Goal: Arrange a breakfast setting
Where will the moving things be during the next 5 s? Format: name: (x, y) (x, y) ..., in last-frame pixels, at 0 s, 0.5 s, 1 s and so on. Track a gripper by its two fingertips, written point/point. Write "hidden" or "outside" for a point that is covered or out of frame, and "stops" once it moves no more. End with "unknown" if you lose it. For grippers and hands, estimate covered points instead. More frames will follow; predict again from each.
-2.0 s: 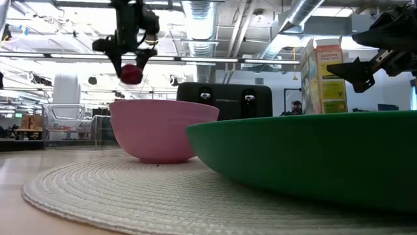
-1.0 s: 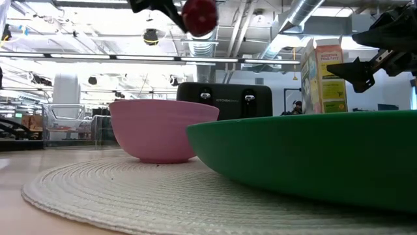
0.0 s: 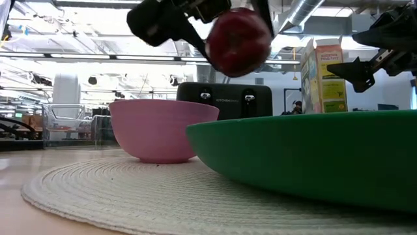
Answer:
red apple: (239, 42) (240, 78) (240, 102) (248, 118) (259, 134) (254, 133) stops
robot's left gripper: (225, 66)/(271, 37) (226, 107)/(280, 80) (221, 126)/(278, 102) (220, 128)/(283, 101) (217, 111)/(275, 85) (187, 62)/(233, 43) (142, 68)/(182, 70) (158, 70)/(192, 74) (149, 24)/(177, 39) (153, 37)/(182, 42) (126, 14)/(166, 13)

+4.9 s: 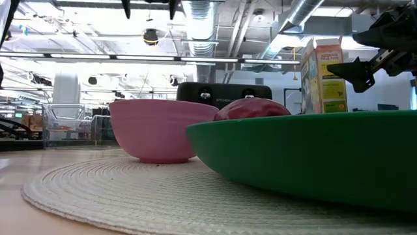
robot's left gripper: (131, 18)/(170, 19) outside outside outside outside outside outside outside outside outside outside

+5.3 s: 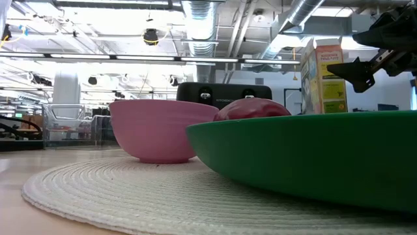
red apple: (252, 133) (252, 133) (252, 133) (252, 133) (252, 133) (252, 133) (252, 133) (252, 133) (273, 133) stops
metal spoon: hidden hidden hidden hidden (100, 18) (101, 70) (97, 105) (93, 110) (102, 111) (102, 111) (108, 111)
pink bowl: (164, 129) (164, 129) (164, 129) (164, 129) (164, 129) (168, 130) (171, 130) (172, 130) (182, 130) (187, 131) (187, 131)
green plate: (315, 157) (315, 157) (315, 157) (315, 157) (315, 157) (315, 157) (315, 157) (316, 157) (326, 157) (330, 157) (330, 157)
round woven placemat: (215, 195) (215, 195) (215, 195) (215, 195) (215, 195) (215, 195) (215, 195) (216, 195) (225, 195) (230, 195) (230, 195)
robot's left gripper: outside outside outside outside outside outside (99, 32)/(99, 32) (79, 49)/(79, 49) (60, 40)/(59, 39) (60, 45)/(60, 45) (71, 44)/(71, 44)

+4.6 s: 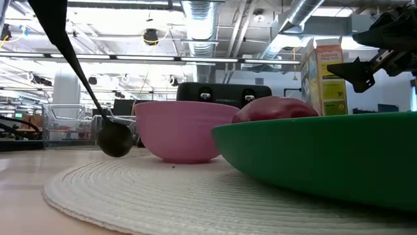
metal spoon: (102, 111) (109, 111) (109, 111) (103, 111) (88, 122) (70, 139) (52, 157) stops
robot's left gripper: (62, 45)/(62, 45) (71, 44)/(71, 44) (70, 44)/(70, 44) (60, 43)/(60, 43) (72, 44)/(75, 40) (79, 50)/(83, 49) (97, 62)/(106, 62) (114, 83)/(123, 85) (68, 110)/(76, 115) (67, 130)/(76, 134) (75, 111)/(84, 114)

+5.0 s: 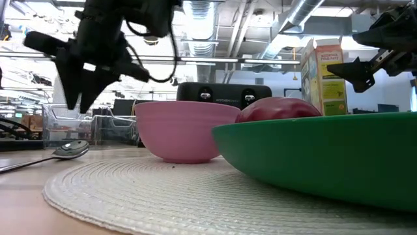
metal spoon: (52, 157) (52, 157) (52, 157) (55, 157) (60, 157) (65, 157) (69, 157) (73, 157) (77, 157) stops
robot's left gripper: (75, 111)/(84, 114) (42, 128)/(54, 129) (32, 149)/(46, 149) (32, 153)/(46, 153) (28, 163)/(41, 163) (55, 162)/(68, 161) (72, 162)/(85, 160) (49, 131)/(61, 133) (29, 77)/(39, 80) outside/(3, 89) outside

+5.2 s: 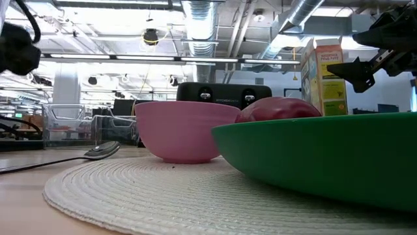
robot's left gripper: outside outside outside (22, 67)/(31, 58) (46, 27)/(51, 17) (53, 36)/(56, 25) (67, 30)/(66, 19) stops

